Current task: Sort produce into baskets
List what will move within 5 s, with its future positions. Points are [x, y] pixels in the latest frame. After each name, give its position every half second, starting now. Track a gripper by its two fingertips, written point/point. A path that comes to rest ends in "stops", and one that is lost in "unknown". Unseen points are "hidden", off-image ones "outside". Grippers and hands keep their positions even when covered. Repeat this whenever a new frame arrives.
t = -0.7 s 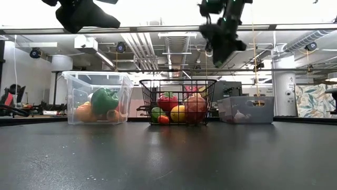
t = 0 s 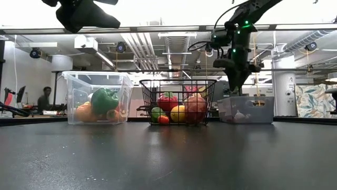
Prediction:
small green vegetable: [236, 90] [241, 113] [242, 117] stops
left gripper: [120, 24]/[117, 2] [120, 24]/[117, 2] [125, 14]/[123, 1] [133, 9]/[132, 0] [123, 13]/[122, 1] [95, 19]/[91, 6] [85, 25]/[80, 13] [84, 34]/[80, 23] [86, 44]/[82, 35] [88, 54]/[82, 45] [88, 61]/[80, 52]
right gripper: [232, 91]/[239, 90] [230, 92]/[238, 92] [209, 55]/[212, 49] [198, 21]/[199, 11] [214, 11]/[218, 1] [226, 7]/[232, 0] outside outside outside [263, 26]/[272, 18] [261, 35]/[270, 26]

